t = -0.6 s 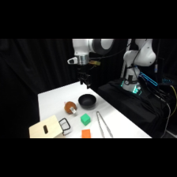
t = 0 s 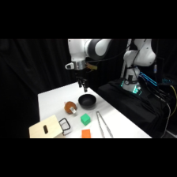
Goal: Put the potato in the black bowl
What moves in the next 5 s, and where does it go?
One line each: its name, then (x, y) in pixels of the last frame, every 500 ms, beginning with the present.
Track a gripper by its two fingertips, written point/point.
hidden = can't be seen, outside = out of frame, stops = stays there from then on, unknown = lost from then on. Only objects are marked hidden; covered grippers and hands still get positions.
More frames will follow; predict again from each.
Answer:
brown plush potato with tag: (71, 108) (71, 108) (71, 108) (71, 108) (70, 108) (68, 107) (67, 102) (73, 91) (84, 89) (89, 92) (89, 96)
black robot gripper: (80, 87)/(86, 92) (73, 93)/(77, 97) (68, 99)/(70, 102) (69, 104)/(70, 108) (68, 106)/(69, 110) (67, 106)/(67, 109) (66, 101)/(66, 104) (73, 90)/(73, 92) (83, 88)/(85, 90) (87, 89)/(89, 91) (85, 89)/(88, 92)

